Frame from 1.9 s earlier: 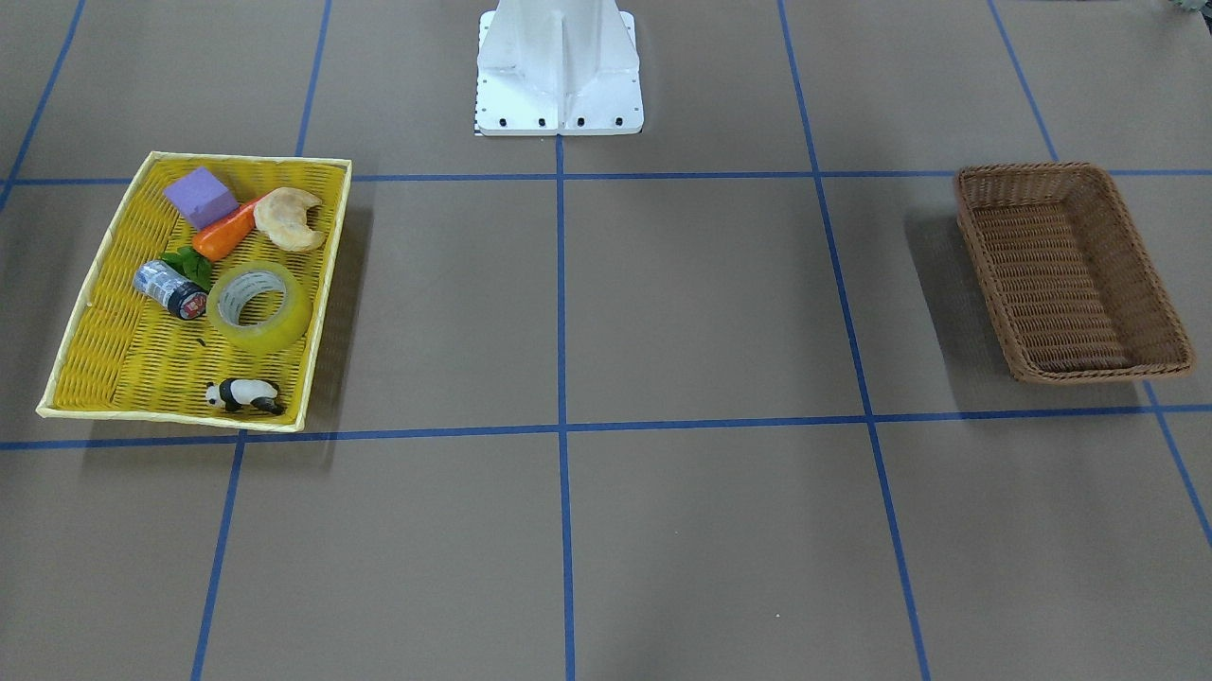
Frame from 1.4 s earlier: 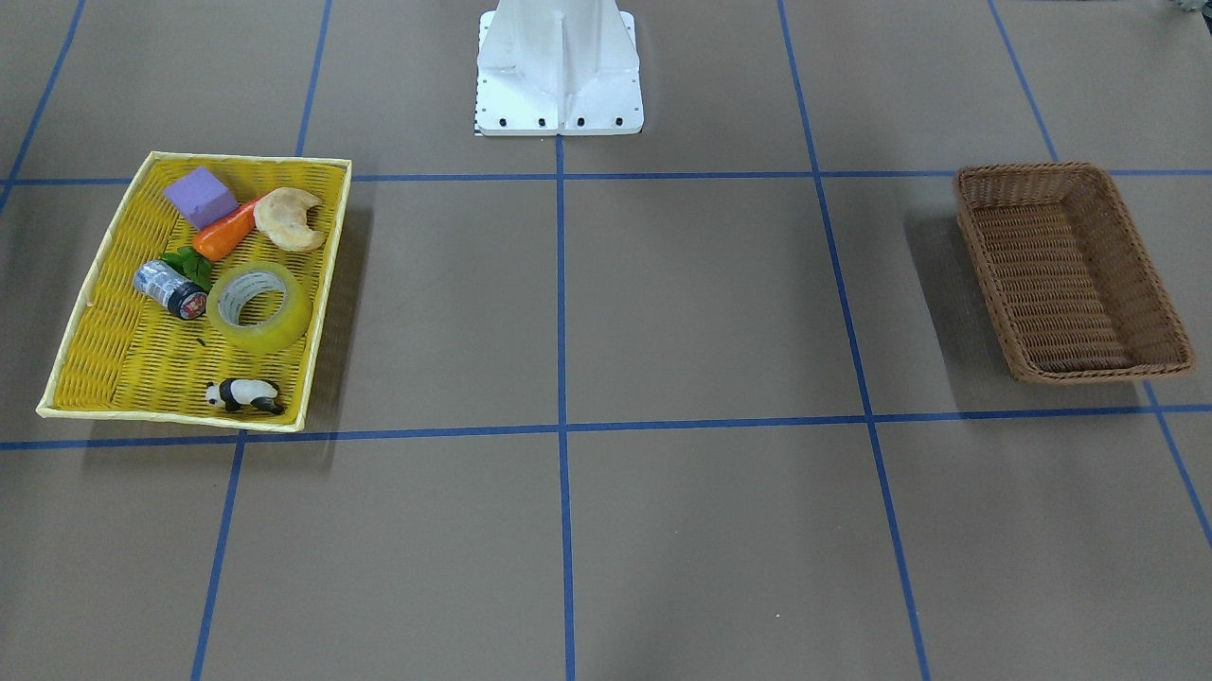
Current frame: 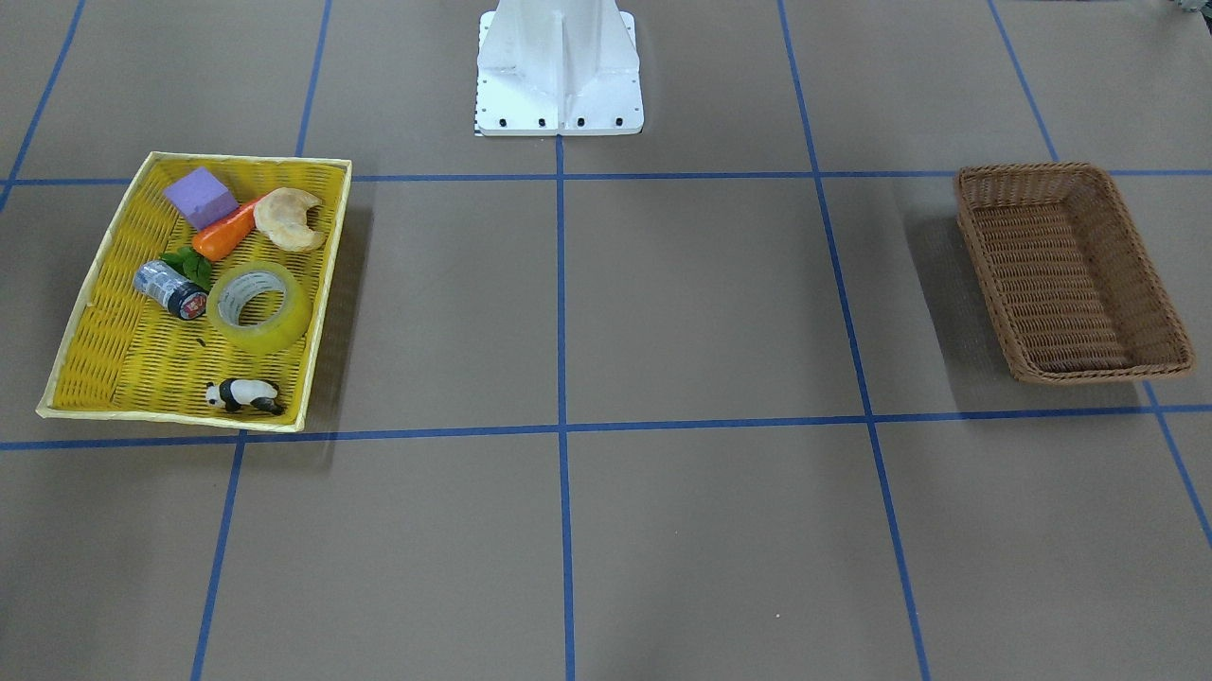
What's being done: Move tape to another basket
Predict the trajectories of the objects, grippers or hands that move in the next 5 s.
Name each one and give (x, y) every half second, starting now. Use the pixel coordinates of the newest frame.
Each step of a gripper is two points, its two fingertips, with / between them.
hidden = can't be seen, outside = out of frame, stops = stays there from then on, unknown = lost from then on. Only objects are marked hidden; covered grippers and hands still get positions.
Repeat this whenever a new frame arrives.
yellow tape roll: (259, 306) (259, 306) (259, 306) (260, 306) (263, 304) (274, 302) (357, 301) (440, 300) (523, 294) (607, 271) (691, 248)
robot's left gripper: outside outside outside outside outside outside outside outside outside/(1165, 312) (1057, 334)/(993, 292) (874, 284)/(826, 225)
robot's right gripper: outside (129, 320)/(48, 366) (208, 310)/(138, 351) (249, 304)/(185, 343) (248, 316)/(219, 334) (236, 322)/(222, 331) (201, 338)/(184, 348) (322, 343)/(304, 353) (504, 306)/(487, 315) (601, 281)/(584, 289) (661, 261)/(644, 270)

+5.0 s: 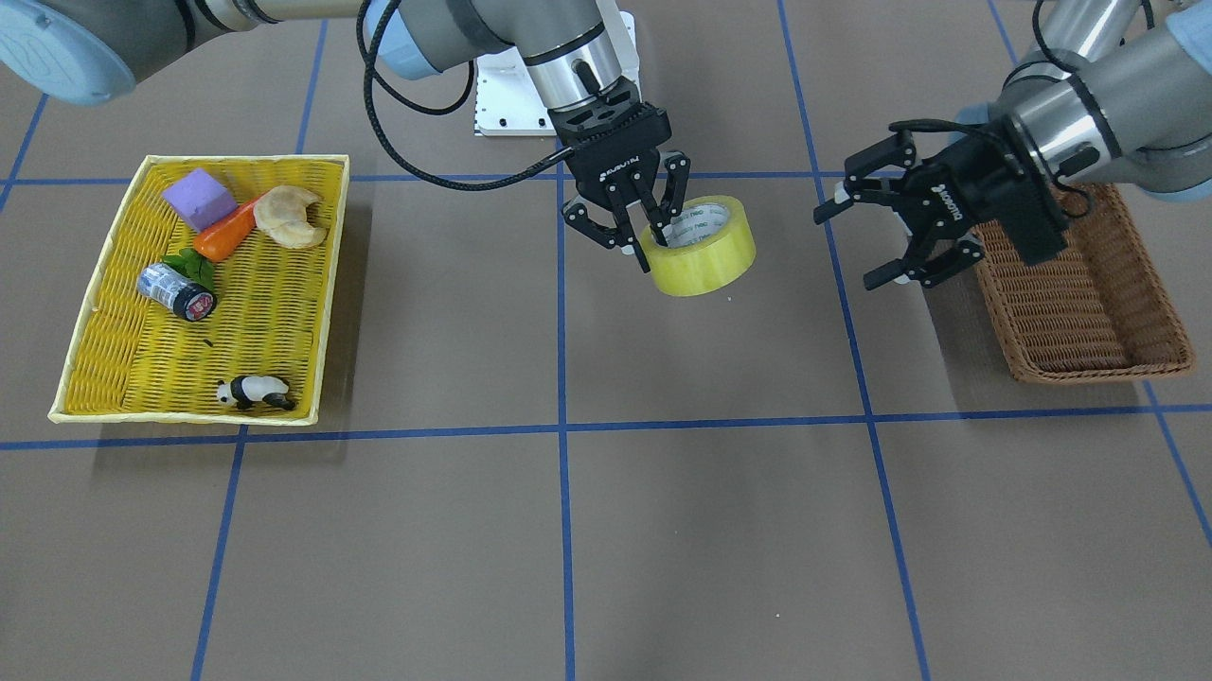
yellow tape roll: (697, 246) (719, 240) (728, 238) (735, 236) (741, 235) (748, 235) (793, 240) (918, 239) (1024, 238) (1070, 235) (1107, 235)
robot's left gripper: (866, 282)/(818, 222) (809, 257)/(768, 189) (788, 250)/(749, 183) (772, 243)/(746, 200) (771, 245)/(749, 206) (779, 247)/(756, 210) (816, 256)/(792, 220) (955, 267)/(929, 239) (1068, 231)/(1048, 212) (1121, 224)/(1107, 213) (1141, 231)/(1131, 227)
robot's right gripper: (665, 261)/(648, 269) (688, 255)/(671, 264) (700, 253)/(684, 263) (703, 251)/(686, 260) (721, 220)/(663, 258) (682, 193)/(612, 242) (567, 289)/(484, 323) (324, 406)/(222, 430) (86, 447)/outside outside outside

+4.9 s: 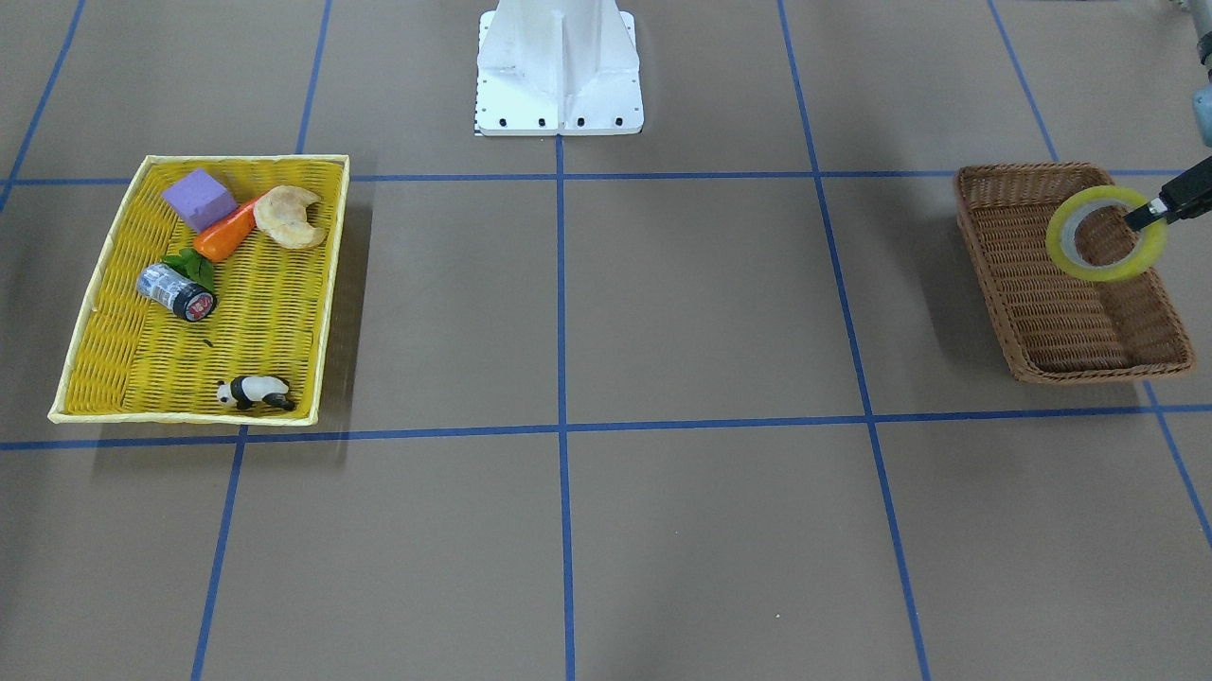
yellow tape roll: (1106, 233) (1110, 242) (1109, 243) (1101, 253) (1083, 273) (1079, 287) (1076, 281) (1078, 286) stops
robot's left gripper: (1139, 229)/(1130, 224) (1143, 237)/(1133, 233) (1142, 239)/(1131, 233) (1140, 242)/(1129, 235) (1153, 250)/(1133, 237) (1158, 256)/(1134, 239) (1209, 284)/(1181, 259) outside outside outside outside

